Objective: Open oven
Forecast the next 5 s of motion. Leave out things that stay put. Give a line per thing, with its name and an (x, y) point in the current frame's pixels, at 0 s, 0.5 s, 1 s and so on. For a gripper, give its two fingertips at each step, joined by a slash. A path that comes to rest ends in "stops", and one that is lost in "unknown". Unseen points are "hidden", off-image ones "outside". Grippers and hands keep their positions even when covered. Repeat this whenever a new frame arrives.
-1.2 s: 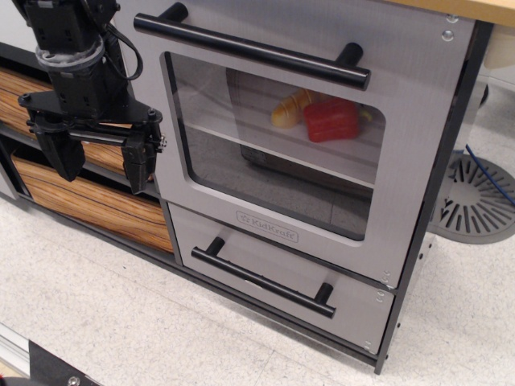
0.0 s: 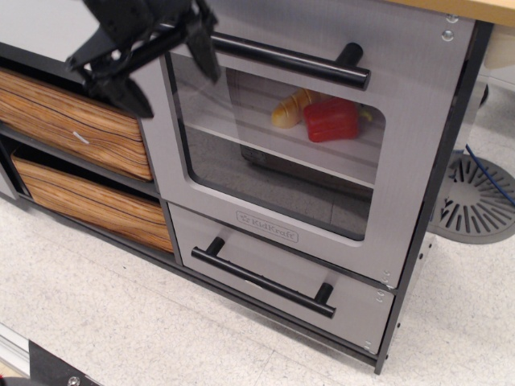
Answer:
gray oven door with window and black handle: (285, 122) (285, 122) (285, 122) (267, 132) (261, 137) (259, 139) (258, 140) (258, 140) (257, 141) (256, 143) (252, 174)
black robot gripper: (149, 117)/(216, 80) (164, 80)/(218, 33) (174, 84)/(220, 34) (152, 106)/(209, 59) (122, 113)/(188, 73) (87, 155)/(158, 133) (44, 193)/(114, 183) (11, 166)/(55, 155) (0, 131)/(25, 117) (0, 120)/(37, 101) (20, 142)/(71, 123)

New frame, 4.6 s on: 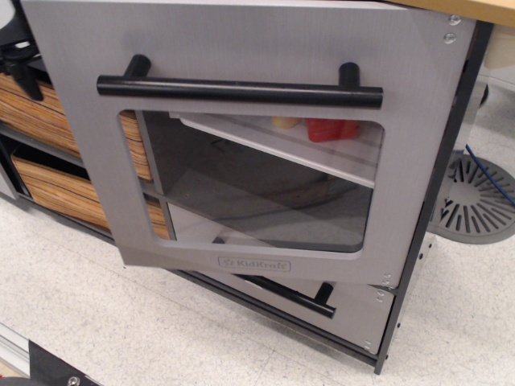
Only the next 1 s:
gray oven door with window and black handle: (256, 143) (252, 182) (247, 220)
black robot gripper: (0, 120)/(39, 101) (25, 147)/(78, 128) (51, 174)/(117, 155)

